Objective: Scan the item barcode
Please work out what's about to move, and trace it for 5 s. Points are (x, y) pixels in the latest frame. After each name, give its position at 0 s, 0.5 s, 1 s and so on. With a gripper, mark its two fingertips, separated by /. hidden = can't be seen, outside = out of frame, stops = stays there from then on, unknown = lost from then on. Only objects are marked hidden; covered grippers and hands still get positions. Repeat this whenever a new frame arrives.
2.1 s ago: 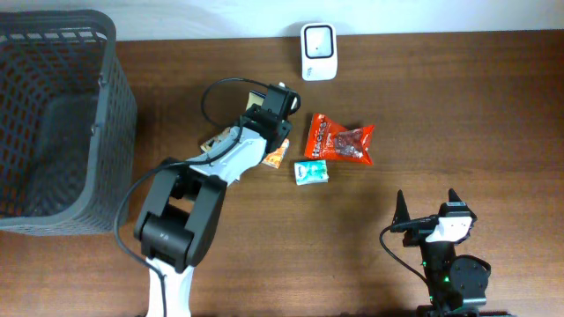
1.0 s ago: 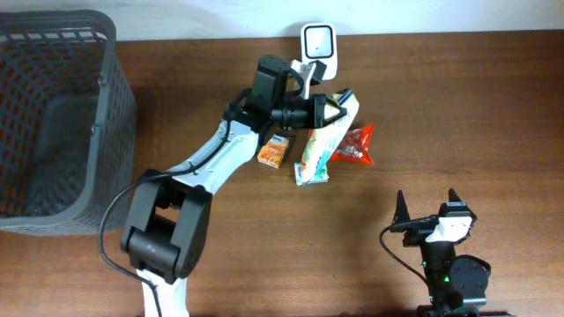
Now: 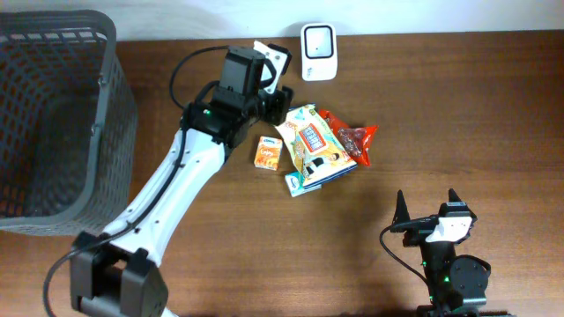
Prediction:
yellow snack bag: (316, 147) (316, 147) (317, 147) (319, 147) (320, 148) (321, 145) (303, 124) (256, 96) (276, 125) (296, 155) (304, 167)
robot's left gripper: (266, 86)/(288, 94) (261, 101)/(299, 115) (266, 111)/(302, 111) (272, 123)/(302, 119) (285, 125)/(309, 122) (300, 124)/(300, 124) (301, 87)/(301, 87) (230, 54)/(230, 54) (249, 91)/(249, 91) (322, 126)/(323, 126) (339, 123)/(356, 139)

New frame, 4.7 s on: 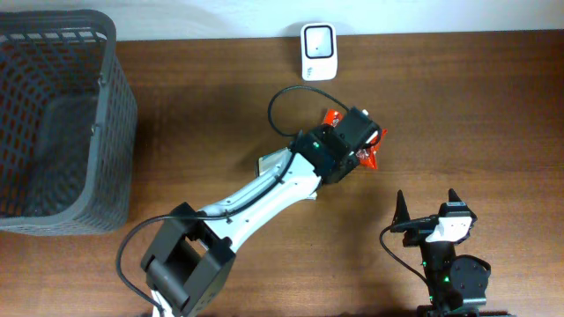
robot's left gripper: (330, 142)/(337, 150) (322, 109)/(341, 124) (321, 159)/(321, 159) (325, 159)/(325, 159) (337, 156)/(337, 156) (347, 171)/(347, 171) (288, 144)/(288, 144) (273, 171)/(273, 171) (233, 97)/(274, 107) (273, 130)/(307, 145) (200, 106)/(242, 109)

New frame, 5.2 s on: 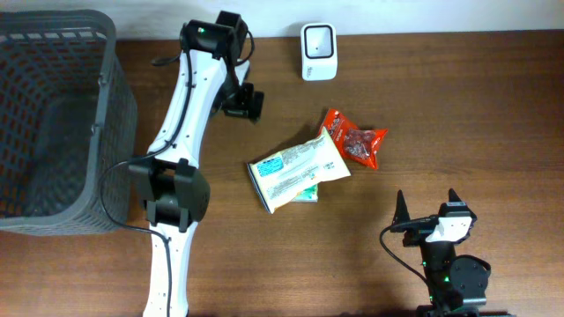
yellow snack bag: (299, 171) (299, 171) (299, 171) (299, 171) (299, 171) (299, 170) (300, 169) (317, 148) (340, 129) (336, 133) (302, 135)
orange tissue pack: hidden hidden hidden hidden hidden hidden hidden hidden (310, 166) (306, 166) (290, 164)
teal tissue pack: (301, 189) (301, 189) (301, 189) (301, 189) (301, 189) (302, 189) (303, 189) (304, 189) (304, 188) (297, 192) (283, 200)
robot's left gripper: (213, 116)/(254, 121) (218, 110)/(262, 116) (243, 164)/(281, 176) (267, 161)/(290, 177) (291, 170)/(310, 196) (297, 163)/(310, 181) (297, 170)/(303, 179) (306, 165)/(306, 165) (337, 122)/(337, 122) (348, 138)/(348, 138) (296, 127)/(296, 127)

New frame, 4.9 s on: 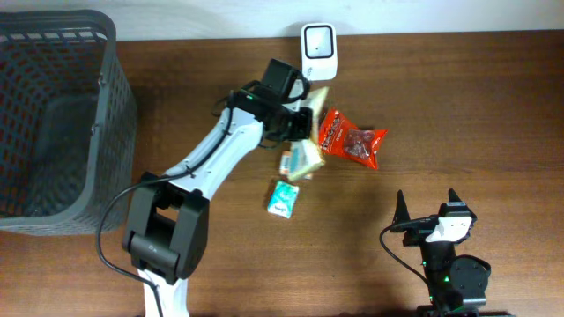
yellow snack bag: (307, 135) (282, 137) (284, 136) (285, 135) (309, 129) (350, 147) (379, 148) (377, 139) (358, 140) (335, 144) (309, 149)
orange tissue pack: (296, 165) (268, 163) (269, 162) (270, 161) (276, 160) (278, 159) (278, 159) (278, 159) (278, 159) (276, 160) (271, 160)
robot's left gripper: (306, 130)/(306, 130) (286, 130)/(286, 130) (285, 130)/(285, 130) (287, 130)/(287, 130) (310, 125)/(310, 125) (358, 155)/(358, 155) (385, 145)/(385, 145) (376, 134)/(376, 134) (363, 137)/(364, 137) (322, 135)/(327, 136) (265, 102)/(281, 102)

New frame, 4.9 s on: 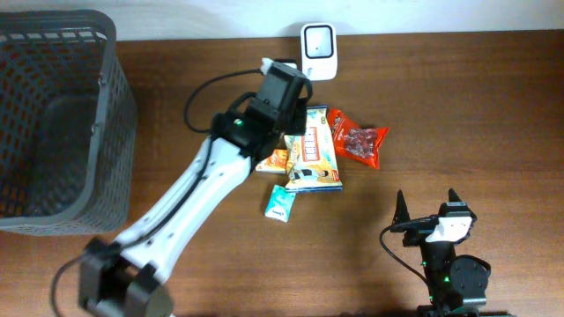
robot's left gripper: (282, 106)/(292, 106) (196, 116)/(246, 114) (203, 141)/(252, 141) (205, 146)/(254, 146) (205, 146)/(255, 146) (193, 144)/(242, 141) stops
robot's right gripper: (401, 192)/(448, 190) (401, 192)/(448, 191) (401, 192)/(448, 190) (380, 200)/(420, 179) (390, 179)/(436, 158) (332, 130)/(351, 113) (301, 139)/(332, 139) (303, 154)/(331, 153) (301, 155)/(326, 154) (288, 136)/(326, 135) (298, 148)/(316, 147)

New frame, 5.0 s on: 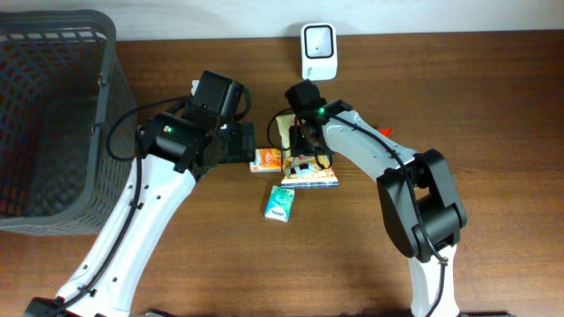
yellow snack bag: (306, 151) (303, 139) (304, 74) (320, 37) (331, 36) (370, 29) (427, 50) (517, 149) (528, 169) stops
robot's right gripper: (298, 148)/(316, 147) (308, 129)/(308, 129) (320, 53)/(321, 53) (333, 28)/(333, 28) (342, 31)/(342, 31) (350, 32)/(350, 32) (450, 61)/(450, 61) (538, 149)/(540, 151) (554, 110)/outside (540, 104)/outside (446, 116)/(485, 146)

